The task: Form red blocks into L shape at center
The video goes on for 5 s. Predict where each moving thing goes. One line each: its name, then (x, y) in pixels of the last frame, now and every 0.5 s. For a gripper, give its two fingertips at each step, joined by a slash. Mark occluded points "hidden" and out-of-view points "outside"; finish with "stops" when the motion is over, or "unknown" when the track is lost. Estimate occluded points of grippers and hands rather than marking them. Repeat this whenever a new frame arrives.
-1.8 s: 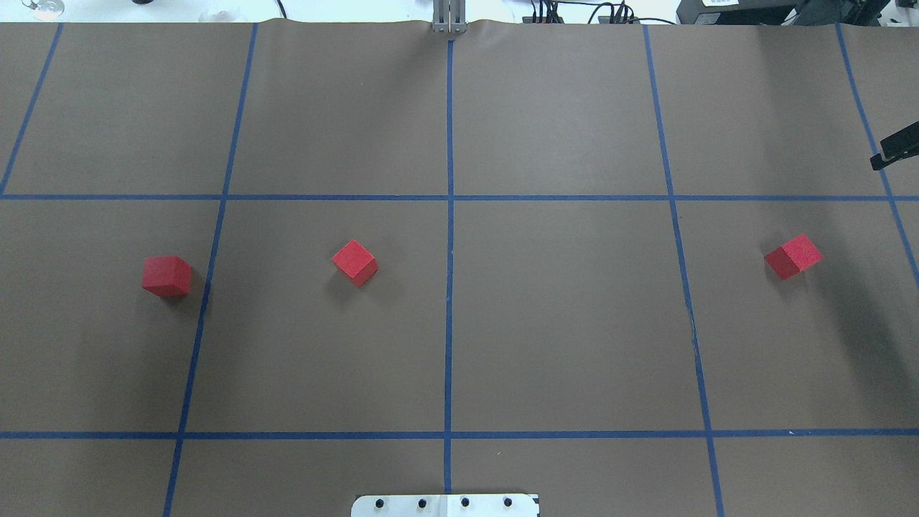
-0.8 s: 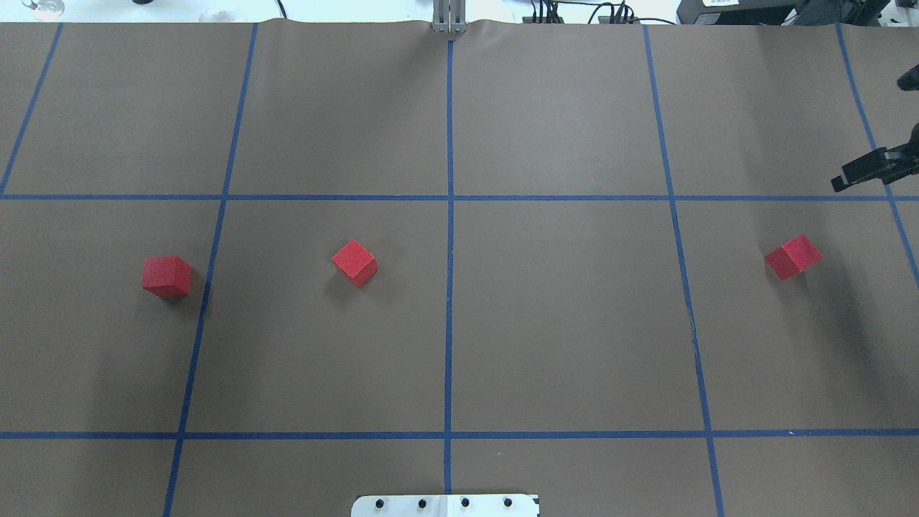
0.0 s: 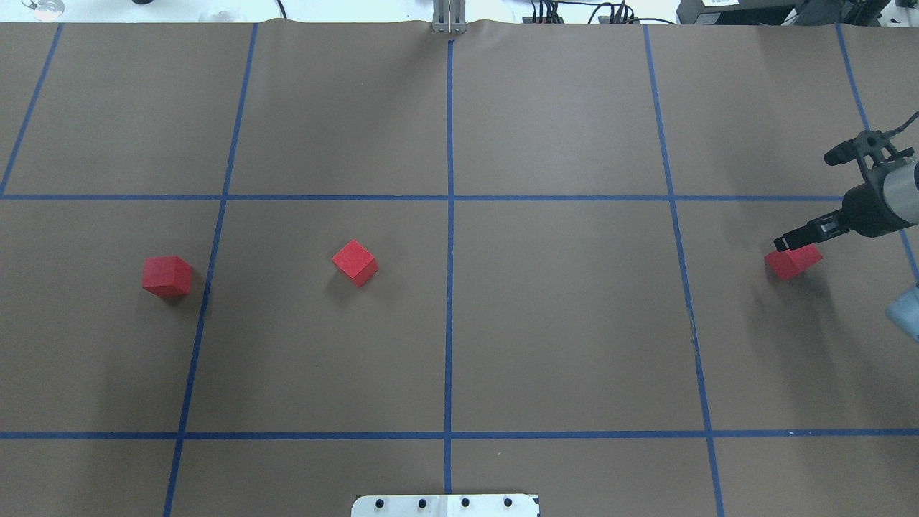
red cube: (793, 257) (793, 257) (791, 257) (759, 234) (615, 230) (493, 244) (452, 267) (447, 278) stops
robot's left gripper: outside outside outside outside outside outside outside outside outside outside outside/(5, 206)
robot's right gripper: (780, 244)/(819, 229) (776, 260)/(813, 244) (781, 261)/(804, 252) (748, 236)/(772, 228) (603, 219)/(630, 217) (472, 240)/(503, 244) (431, 261)/(461, 268) (434, 271)/(465, 276) (435, 275)/(466, 279) (428, 276)/(472, 281) (438, 264)/(493, 271)

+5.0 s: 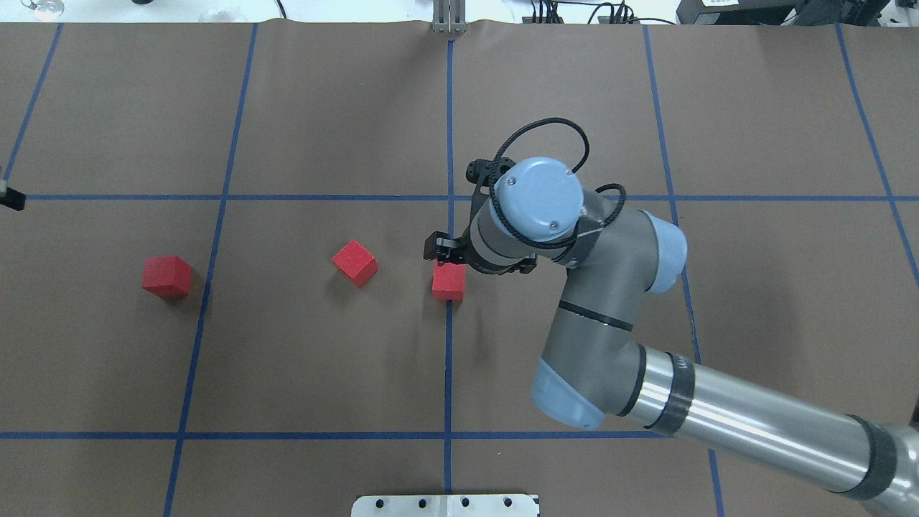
red cube: (355, 263) (355, 263) (355, 263) (355, 263) (355, 263) (355, 263) (356, 262) (367, 254) (386, 237) (406, 226) (422, 232)
robot's left gripper: outside/(22, 206) (165, 258)/(220, 226) (300, 275)/(347, 237) (327, 265)/(368, 227) (332, 272)/(373, 236) (335, 271)/(375, 235) (334, 270)/(371, 237) (346, 262)/(369, 242) (365, 239)/(394, 227) (401, 211)/(430, 208) (424, 222)/(453, 222)
robot's right gripper: (446, 259)/(500, 267) (548, 229)/(604, 238) (604, 233)/(659, 241) (635, 238)/(690, 243) (639, 238)/(694, 243) stops

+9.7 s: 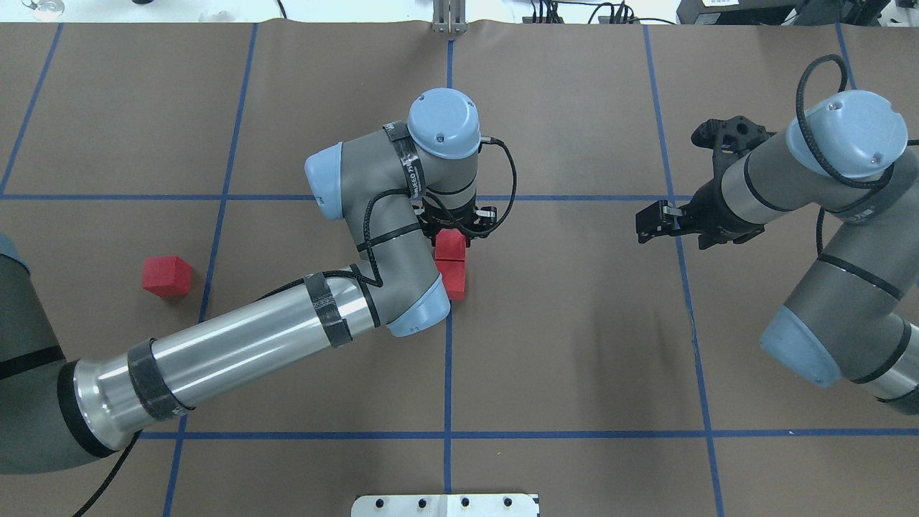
robot's left gripper: (437, 242)/(466, 243) (436, 242)/(465, 243) (425, 236)/(476, 238) (362, 237)/(418, 238) (199, 239)/(258, 240) (125, 242)/(183, 242) (130, 246)/(184, 244) (136, 251)/(189, 247) (138, 255)/(187, 249) (144, 261)/(188, 255) (150, 268)/(189, 264)

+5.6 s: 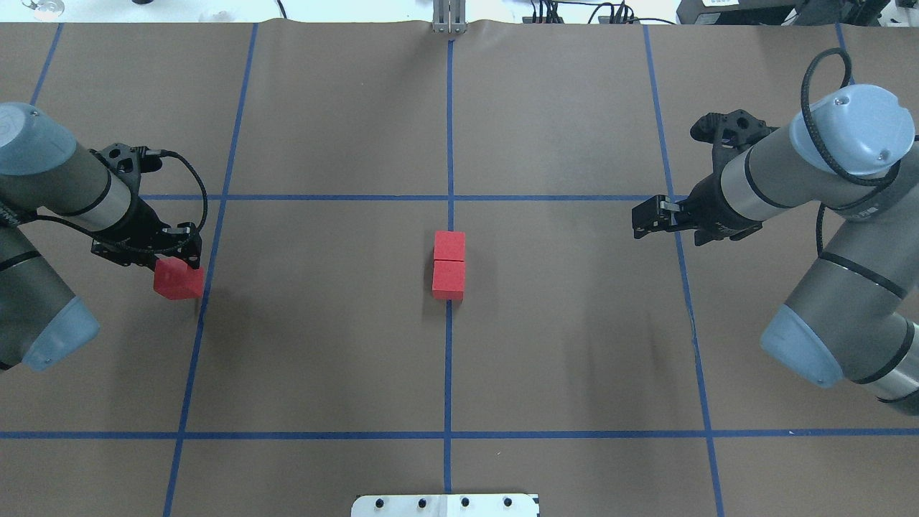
red cube: (179, 279) (249, 256) (350, 223) (379, 220) (409, 233) (412, 239) (414, 241) (416, 248) stops
robot's left gripper: (166, 269)/(198, 265) (225, 254)/(255, 238) (327, 231)/(345, 207) (362, 231)/(372, 204) (393, 247)/(399, 219) (396, 251)/(402, 224) (397, 253)/(403, 225) (400, 261)/(405, 234) stops

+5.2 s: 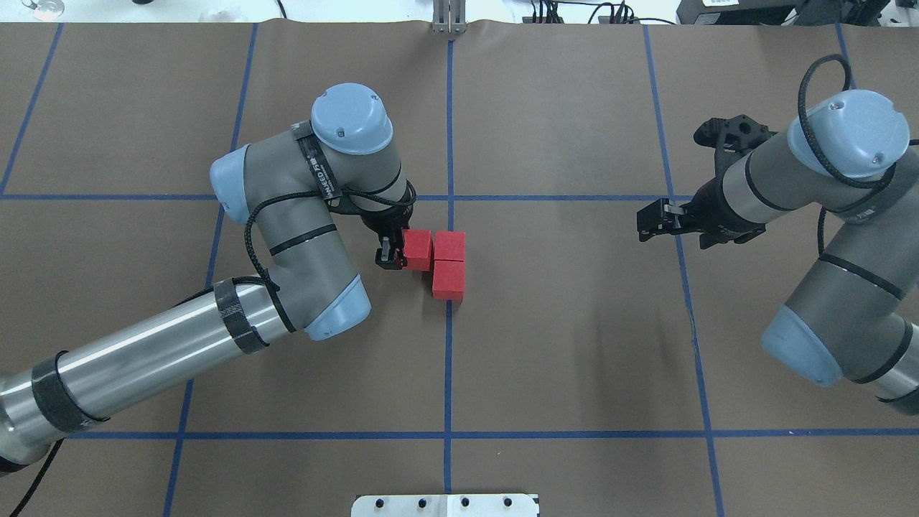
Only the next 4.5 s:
robot's left gripper: (401, 263)/(405, 236) (402, 264)/(406, 237) (407, 262)/(410, 235) (407, 262)/(411, 235) (405, 269)/(411, 224) (405, 267)/(411, 220) (385, 278)/(393, 230) (389, 300)/(398, 252) stops

